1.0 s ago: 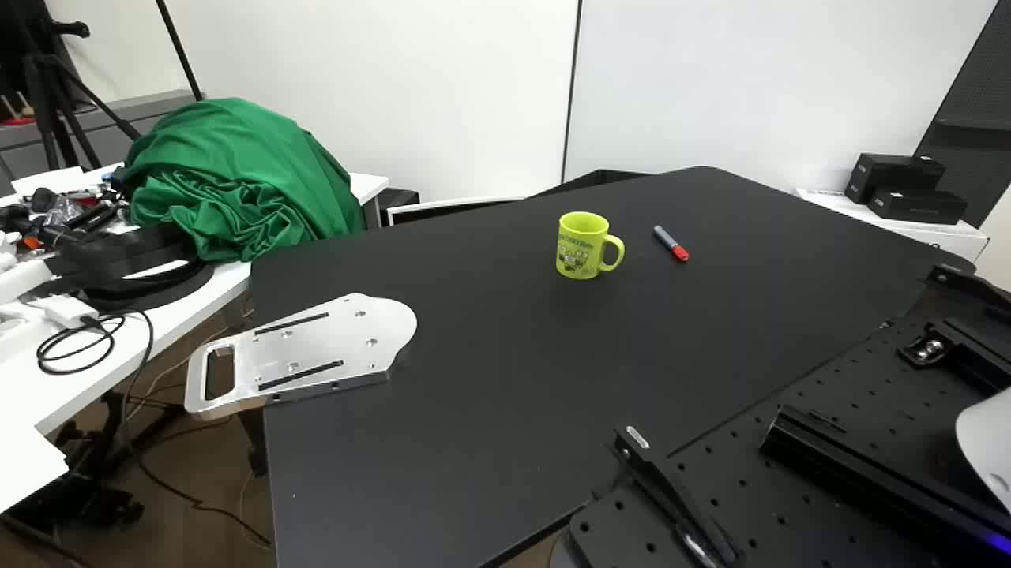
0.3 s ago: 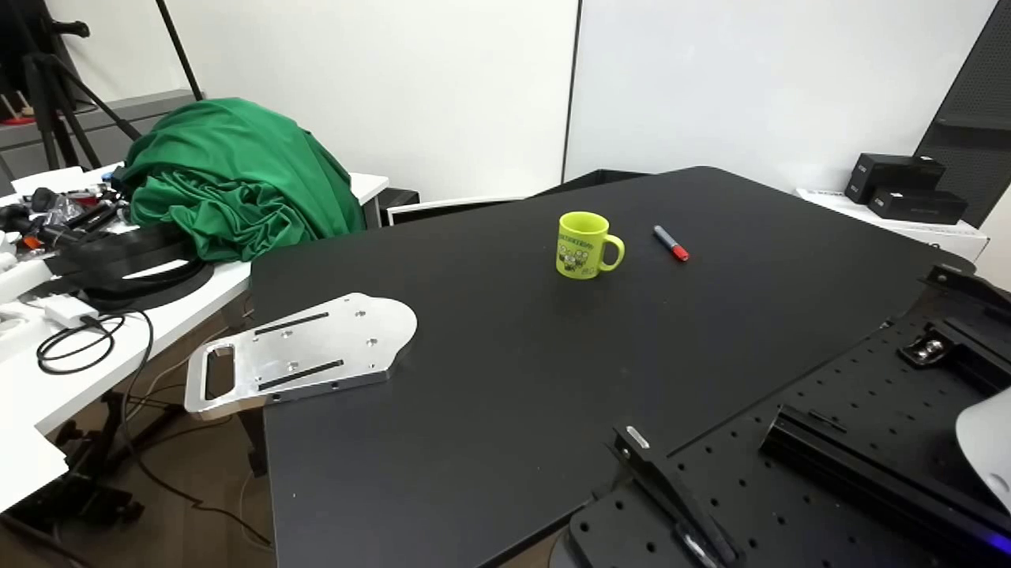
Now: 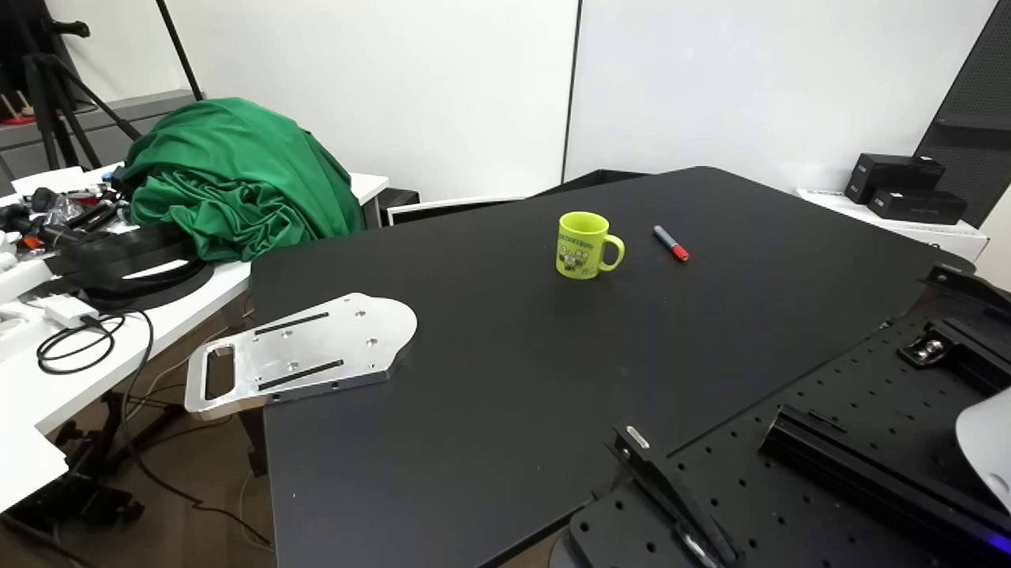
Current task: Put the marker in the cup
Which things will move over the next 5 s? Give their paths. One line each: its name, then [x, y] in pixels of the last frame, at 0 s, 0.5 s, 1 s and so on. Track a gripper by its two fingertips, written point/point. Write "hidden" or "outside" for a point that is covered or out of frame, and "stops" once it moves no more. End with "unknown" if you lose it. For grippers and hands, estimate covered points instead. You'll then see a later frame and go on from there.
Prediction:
grey marker with red cap: [671, 243] [671, 243] [671, 243] [671, 243] [671, 243] [671, 243] [675, 243] [680, 243] [686, 240] [699, 206] [693, 169]
gripper: outside outside [740, 71]/[697, 73] [717, 147]/[677, 149] [716, 206]/[676, 213] [704, 230]/[664, 237] [709, 240]/[668, 243] [702, 255]/[674, 256] [692, 244]/[682, 245] [709, 202]/[699, 202] [705, 167]/[693, 167]

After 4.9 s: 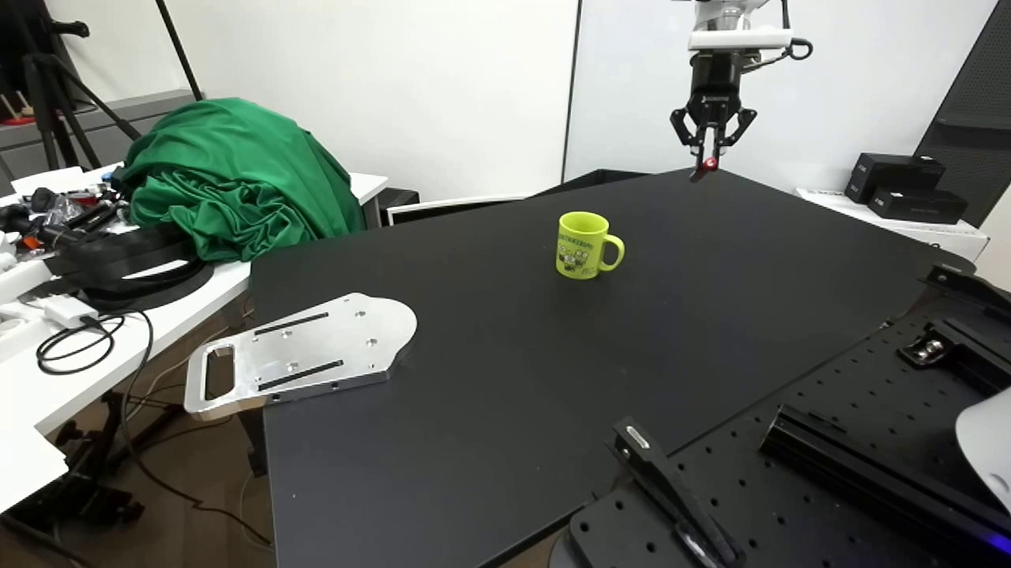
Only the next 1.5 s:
grey marker with red cap: [703, 170] [632, 163] [588, 175] [590, 209]
gripper: [712, 170]/[699, 170] [636, 155]/[624, 154] [591, 168]/[579, 166] [593, 205]/[582, 204]

